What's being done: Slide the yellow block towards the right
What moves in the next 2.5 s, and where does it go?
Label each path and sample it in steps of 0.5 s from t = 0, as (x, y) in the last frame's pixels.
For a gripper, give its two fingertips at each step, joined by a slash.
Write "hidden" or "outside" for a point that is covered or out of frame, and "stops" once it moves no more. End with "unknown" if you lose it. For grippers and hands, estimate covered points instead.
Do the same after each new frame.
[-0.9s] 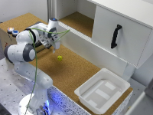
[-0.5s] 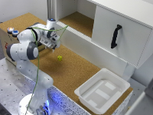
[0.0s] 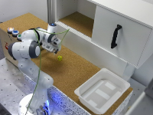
yellow block: (60, 58) (60, 58) (60, 58) (60, 59) (62, 60) (64, 60)
gripper: (55, 52)/(48, 49) (55, 53)/(52, 51) (55, 52)/(55, 52) (58, 54)/(58, 54) (62, 56)/(61, 56) (64, 57)/(64, 57)

